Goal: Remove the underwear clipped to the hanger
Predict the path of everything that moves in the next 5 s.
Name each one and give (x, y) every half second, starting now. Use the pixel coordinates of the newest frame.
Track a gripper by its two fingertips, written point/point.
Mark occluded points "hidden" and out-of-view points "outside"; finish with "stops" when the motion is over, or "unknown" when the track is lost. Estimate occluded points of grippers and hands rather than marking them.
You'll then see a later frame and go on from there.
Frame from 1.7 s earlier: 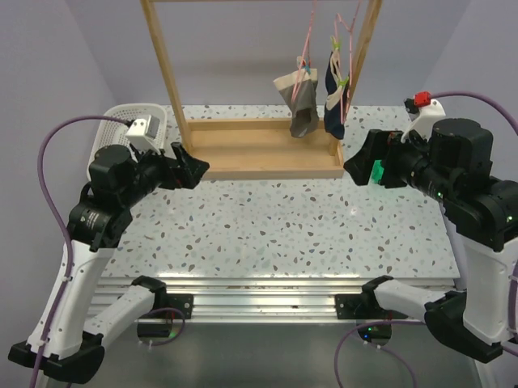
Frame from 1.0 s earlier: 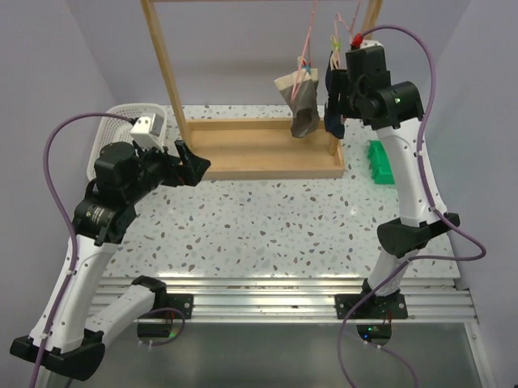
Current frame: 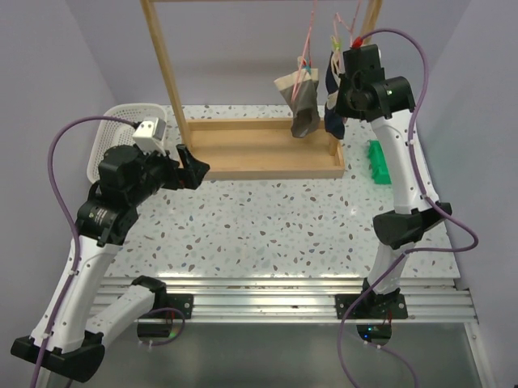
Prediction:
navy underwear with beige waistband: (335, 97) (333, 75) (336, 91) (342, 146) (339, 196) (329, 230) (326, 234) stops
pink wire hanger: (346, 55) (347, 36) (350, 50) (360, 109) (356, 163) (337, 199) (329, 210) (327, 216) stops
green clothespin: (336, 44) (337, 20) (334, 38) (337, 98) (330, 151) (311, 188) (301, 200) (297, 209) stops
green clothespin: hidden (348, 60) (348, 85) (355, 145) (349, 195) (330, 225) (323, 233) (322, 240) stops
robot's left gripper: (180, 162)/(208, 165) (179, 164)/(207, 167) (179, 164)/(208, 167) (197, 163)/(222, 168) (224, 198)/(242, 199) (246, 209)/(264, 203) (264, 211)/(285, 202) (284, 211)/(304, 201) (284, 223)/(301, 213) (294, 219)/(309, 209) (302, 214)/(302, 214)
robot's right gripper: (343, 110)/(346, 111) (346, 102)/(346, 102) (348, 113)/(349, 113) (367, 167)/(367, 167) (356, 239)/(357, 239) (338, 251)/(339, 251) (332, 259)/(332, 259) (335, 265)/(336, 265) stops

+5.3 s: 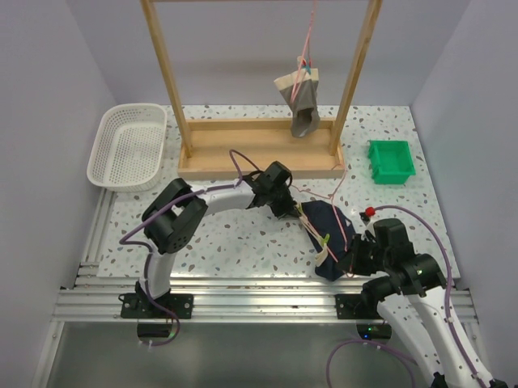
green clothespin: (298, 209) (302, 208) (302, 209) (301, 209) (301, 208) (302, 208) (302, 208) (291, 212) (268, 220) (258, 233) (256, 236)
robot's left gripper: (299, 215)/(299, 215) (292, 217)/(306, 210) (297, 208)/(311, 200) (289, 205)/(305, 195) (290, 209)/(305, 199) (294, 211)/(304, 204) (300, 207)/(304, 205) (293, 207)/(296, 205) (253, 226)/(258, 225) (257, 220)/(278, 213) (305, 230)/(325, 223)

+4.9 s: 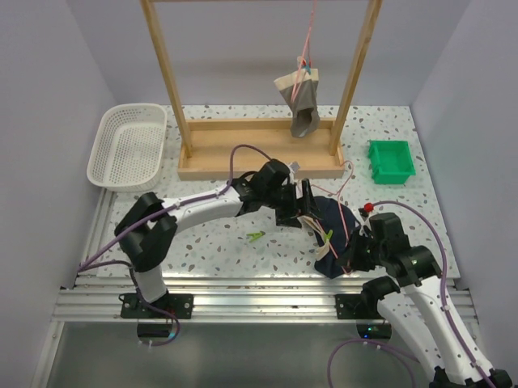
navy underwear with beige waistband: (330, 233) (330, 233) (331, 237) (330, 237) (330, 237) (330, 237) (330, 237) (328, 242) stops
pink wire hanger: (331, 211) (331, 211) (331, 211) (330, 211) (331, 211) (332, 210) (333, 210) (339, 208) (344, 188) (358, 143) (347, 74)
green clothespin: (328, 236) (328, 236) (324, 236) (323, 237) (324, 237) (325, 235) (322, 233) (287, 222) (247, 226) (239, 228) (238, 231)
robot's left gripper: (301, 225)/(322, 218) (319, 227)/(340, 220) (322, 242)/(342, 238) (309, 243)/(328, 238) (314, 239)/(337, 230) (325, 239)/(332, 236) (325, 238)/(327, 237) (300, 222)/(303, 222) (243, 229)/(245, 229) (227, 220)/(252, 220) (224, 212)/(250, 212)
robot's right gripper: (337, 262)/(338, 262) (338, 262)/(338, 262) (338, 262)/(338, 262) (338, 262)/(338, 262) (338, 262)/(339, 262) (339, 261)/(340, 261) (339, 261)/(340, 261) (341, 260)/(342, 260) (348, 240)/(349, 241) (365, 205)/(366, 205) (357, 139)/(357, 139)

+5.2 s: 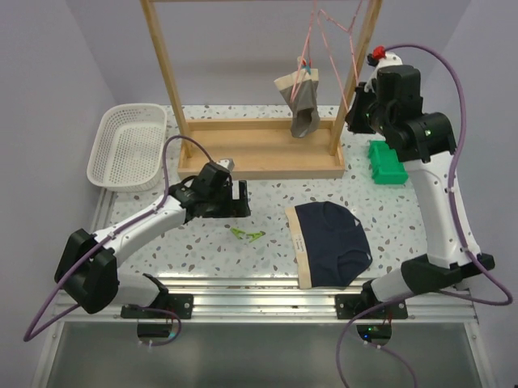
navy underwear with beige waistband: (327, 244) (327, 244) (327, 244) (327, 244) (327, 244) (329, 245) (323, 234) (256, 185) (152, 159) (145, 134) (140, 148)
pink wire hanger: (342, 46) (340, 48) (344, 52) (343, 57) (338, 56) (334, 55) (338, 56) (341, 57) (337, 56) (343, 58) (338, 57)
robot's left gripper: (223, 213)/(249, 213) (219, 212)/(246, 211) (221, 200)/(248, 198) (255, 207)/(280, 215) (308, 233)/(326, 253) (327, 241)/(331, 246) (316, 243)/(316, 243) (247, 157)/(247, 157) (140, 144)/(140, 144) (123, 104)/(129, 100) (137, 132)/(164, 121)
robot's right gripper: (350, 117)/(350, 117) (341, 104)/(342, 104) (346, 150)/(380, 156) (344, 233)/(374, 244) (356, 217)/(384, 235) (361, 215)/(390, 234) (364, 210)/(394, 229) (365, 209)/(395, 227) (350, 212)/(379, 227) (342, 214)/(372, 225) (332, 211)/(361, 218)

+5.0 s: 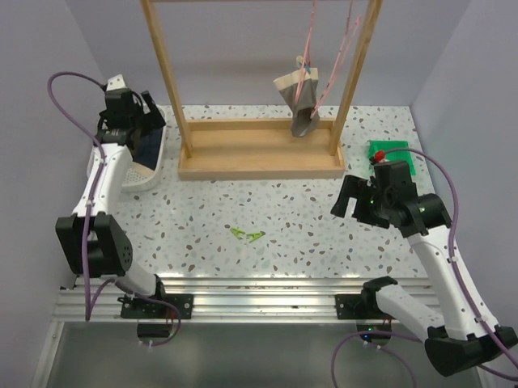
green clothespin: (256, 236) (256, 236) (256, 236) (256, 236) (256, 235) (259, 233) (289, 220) (357, 186) (389, 149) (385, 160) (384, 162)
robot's left gripper: (133, 131)/(160, 118) (190, 174)/(216, 170) (174, 183)/(202, 178) (169, 193)/(197, 187) (166, 196)/(194, 190) (163, 195)/(192, 189) (167, 195)/(195, 190) (179, 192)/(207, 188) (192, 184)/(218, 180) (196, 178)/(221, 174) (181, 175)/(208, 169)
robot's right gripper: (333, 211)/(362, 218) (299, 236)/(325, 232) (269, 243)/(285, 222) (262, 240)/(270, 216) (255, 250)/(260, 227) (254, 236)/(255, 234) (284, 218)/(287, 216) (357, 183)/(361, 184) (396, 147)/(399, 148) (383, 141)/(405, 154) (290, 176)/(316, 172)

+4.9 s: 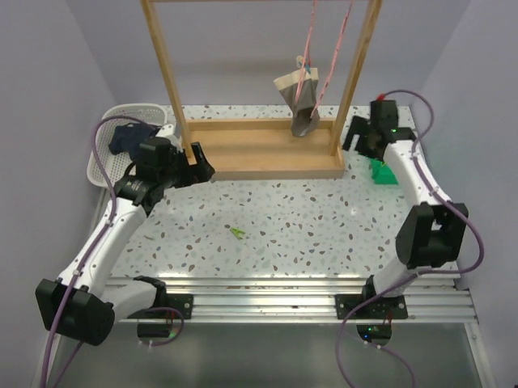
pink wire hanger: (336, 55) (338, 56) (335, 50) (339, 51) (343, 50) (344, 53) (346, 52) (343, 55) (337, 57) (333, 56) (338, 57)
green clothespin: (237, 232) (237, 232) (237, 232) hidden hidden hidden hidden (392, 165) hidden hidden hidden
robot's left gripper: (187, 175)/(213, 170) (168, 180)/(196, 173) (160, 189)/(189, 181) (162, 191)/(190, 183) (166, 189)/(194, 182) (181, 189)/(207, 183) (197, 185)/(221, 179) (200, 182)/(224, 174) (202, 174)/(226, 169) (222, 130)/(244, 128) (216, 72)/(240, 70)
robot's right gripper: (345, 150)/(371, 157) (242, 234)/(261, 218) (233, 237)/(247, 222) (243, 234)/(248, 229) (273, 224)/(279, 220) (359, 193)/(365, 194) (391, 157)/(395, 159) (381, 149)/(401, 159) (370, 160)/(396, 175) (340, 202)/(367, 212) (337, 187)/(364, 191)

